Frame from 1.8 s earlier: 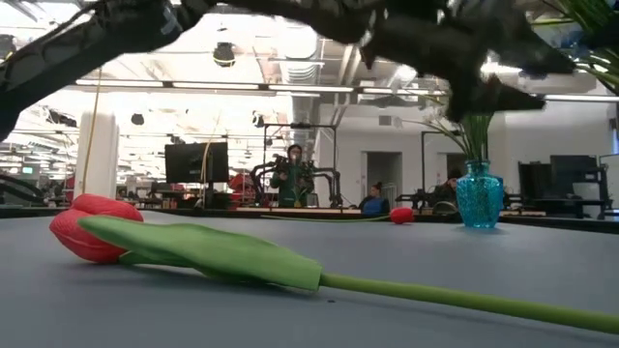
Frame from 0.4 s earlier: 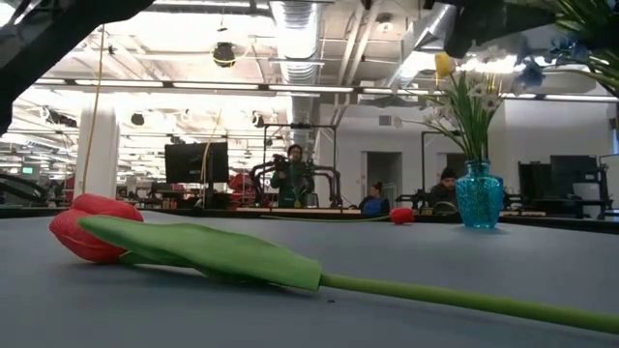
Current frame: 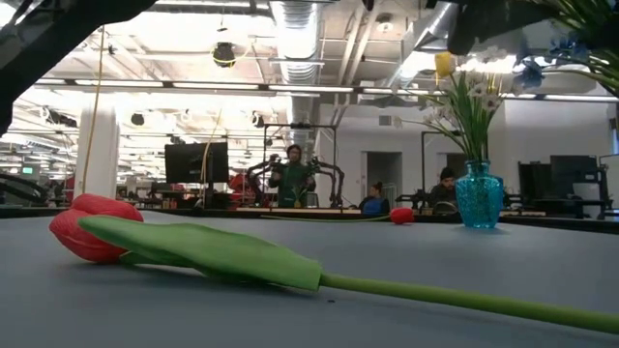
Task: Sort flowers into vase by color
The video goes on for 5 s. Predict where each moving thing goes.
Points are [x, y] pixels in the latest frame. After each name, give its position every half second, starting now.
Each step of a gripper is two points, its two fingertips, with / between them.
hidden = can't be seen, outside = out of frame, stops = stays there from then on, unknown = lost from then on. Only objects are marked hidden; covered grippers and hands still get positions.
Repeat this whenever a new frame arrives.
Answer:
robot's left gripper: [564, 7]/outside outside outside outside outside outside outside outside outside [584, 4]/[584, 4] [583, 4]/[583, 4]
robot's right gripper: [602, 52]/[598, 55] [602, 52]/[598, 55] [603, 51]/[599, 54] outside/[611, 56] outside outside outside outside outside outside outside

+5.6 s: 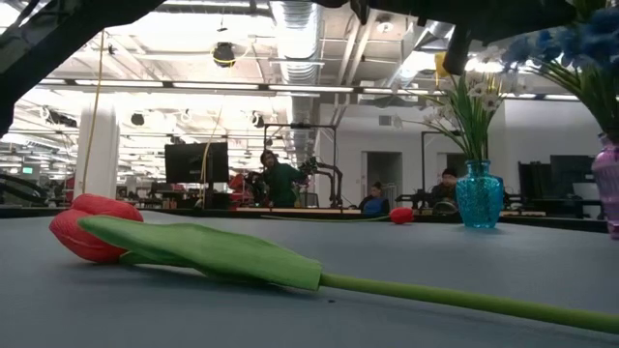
blue flower bunch: [582, 64] [582, 57] [583, 46] [582, 46] [582, 46] [582, 46] [582, 46] [581, 46] [581, 45] [579, 43] [573, 41]
robot's left gripper: [581, 9]/[581, 9] [571, 18]/[571, 18] [558, 27]/[558, 27] [556, 29]/[556, 29] [558, 19]/[558, 19] [557, 23]/[557, 23] [556, 25]/[556, 25] [553, 27]/[553, 27] [553, 27]/[555, 24] [507, 47]/[515, 28] [496, 47]/[503, 31]
robot's right gripper: outside outside outside outside outside outside outside [580, 15]/[556, 32] [570, 35]/[570, 35] [580, 28]/[579, 29] [581, 35]/[580, 36]

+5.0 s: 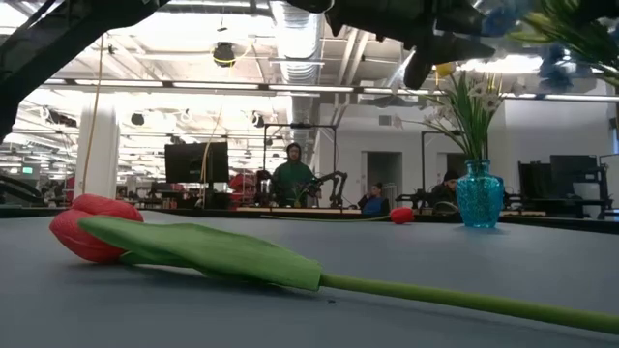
blue flower bunch: [573, 41] [580, 42] [587, 44] [592, 43] [592, 38] [592, 33] [589, 30] stops
robot's left gripper: [496, 47]/[503, 31] [475, 62]/[481, 47] [503, 97]/[510, 81] [556, 55]/[573, 38] [559, 52]/[574, 34] [545, 79]/[560, 65] [570, 131]/[601, 111] [574, 150]/[617, 127] [502, 162]/[525, 142] [492, 145]/[506, 128] [557, 91]/[582, 72]
robot's right gripper: [581, 35]/[580, 36] [598, 47]/[597, 48] outside outside outside outside outside outside outside outside outside

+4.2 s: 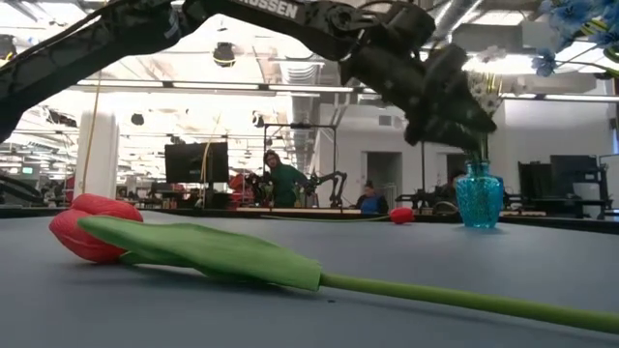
blue flower bunch: [586, 29] [586, 29] [585, 31] [582, 36] [584, 41] [578, 46] [573, 73] [573, 75] [569, 68] [574, 50] [577, 50]
robot's left gripper: [479, 152]/[496, 135] [542, 97]/[563, 77] [538, 114]/[561, 96] [541, 120]/[563, 99] [546, 115]/[567, 97] [555, 106]/[575, 86] [552, 150]/[574, 135] [552, 147]/[580, 131] [578, 177]/[615, 162] [591, 135]/outside [599, 163]/outside

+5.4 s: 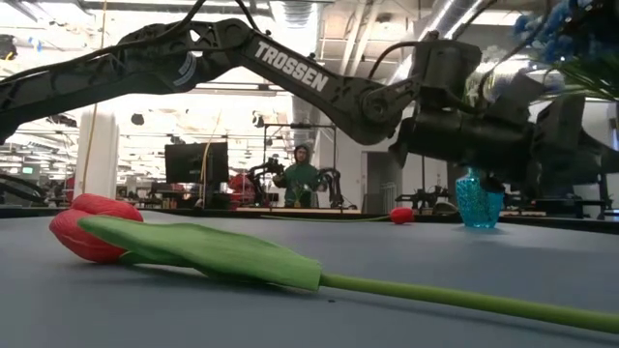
robot's left gripper: [604, 176]/outside [606, 177]/outside [571, 167]/[602, 146] [553, 191]/[582, 170] [548, 196]/[577, 176] [544, 200]/[572, 180] [540, 205]/[567, 185] [537, 206]/[564, 187] [537, 206]/[564, 187] [575, 159]/[611, 137] [570, 108]/[615, 85]

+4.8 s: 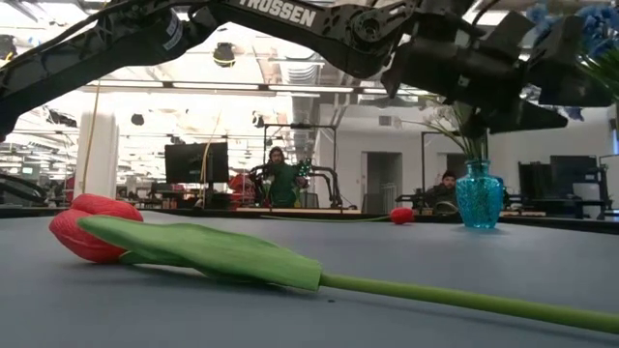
robot's left gripper: [573, 120]/[617, 98] [582, 110]/outside [588, 125]/outside [582, 145]/outside [572, 166]/outside [535, 183]/[569, 171] [503, 181]/[527, 173] [493, 187]/[514, 181] [492, 188]/[513, 182] [524, 164]/[551, 149] [574, 106]/[615, 87]

